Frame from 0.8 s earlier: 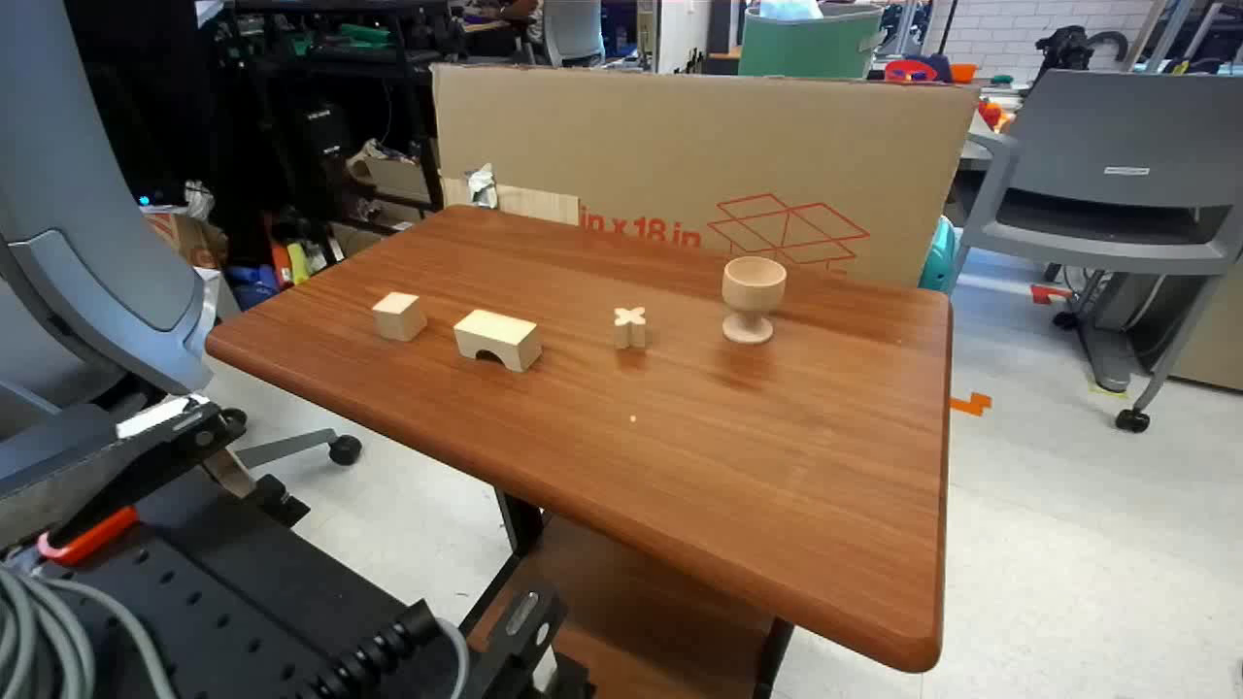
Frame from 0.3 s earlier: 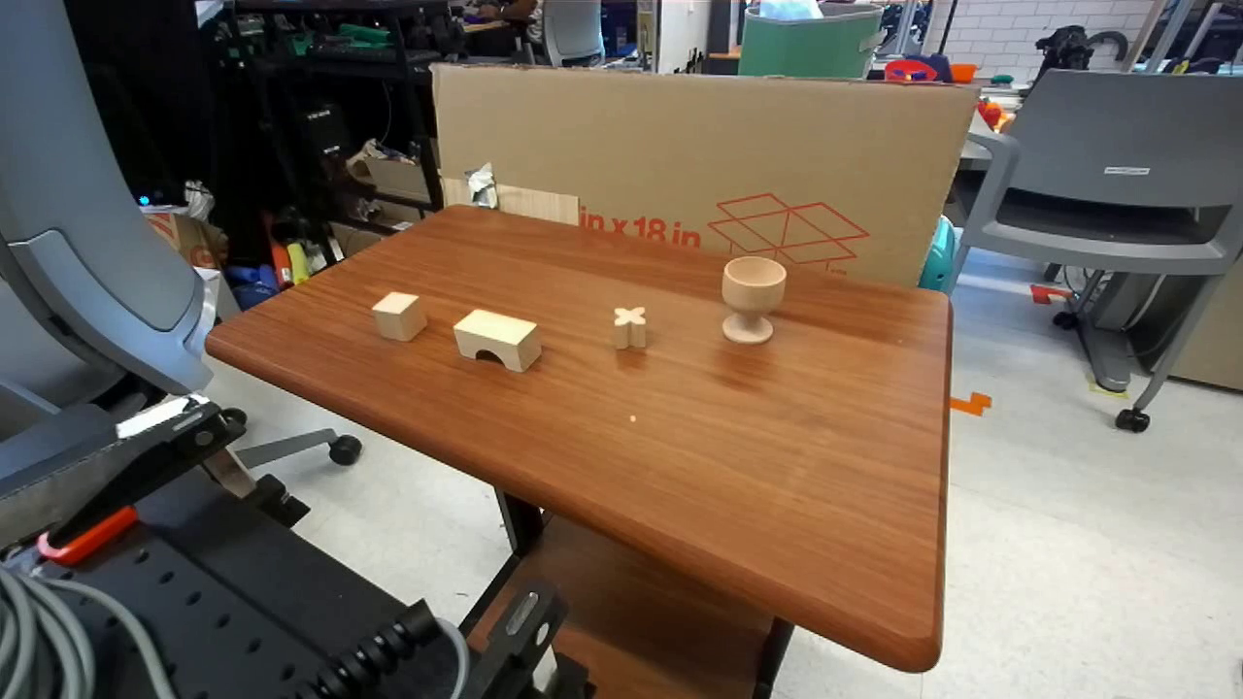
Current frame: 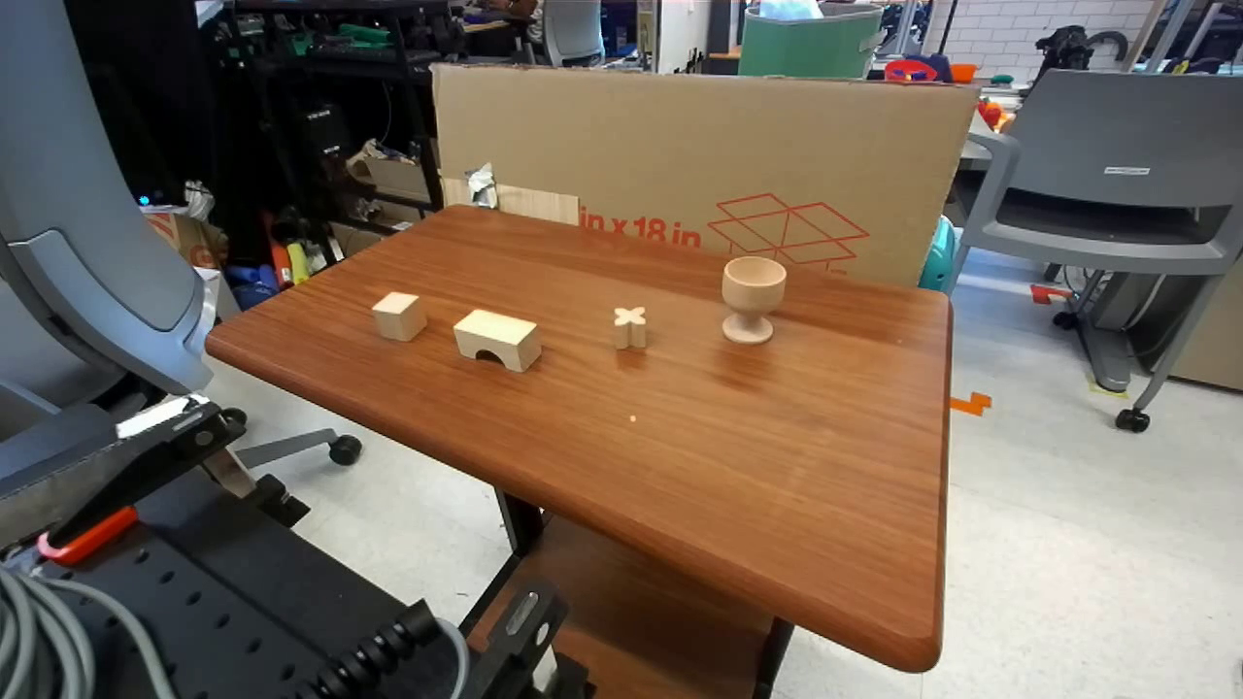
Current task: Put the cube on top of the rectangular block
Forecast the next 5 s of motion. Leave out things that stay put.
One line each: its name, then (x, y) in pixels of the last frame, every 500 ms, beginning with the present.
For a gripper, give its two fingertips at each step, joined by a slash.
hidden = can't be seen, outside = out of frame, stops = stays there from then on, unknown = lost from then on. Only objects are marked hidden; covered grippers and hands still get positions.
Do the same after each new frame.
small wooden cube: (400, 317) (400, 317) (400, 317) (400, 317) (400, 317) (400, 317) (398, 317) (403, 313) (429, 302) (456, 291) (472, 291)
gripper: outside outside (81, 82)/(75, 126) (370, 249)/(278, 238) (386, 290)/(284, 283) (405, 298)/(308, 294) (421, 316)/(337, 311) (400, 321)/(367, 317) (400, 289)/(369, 279) (465, 303)/(434, 290) (492, 301)/(463, 289)

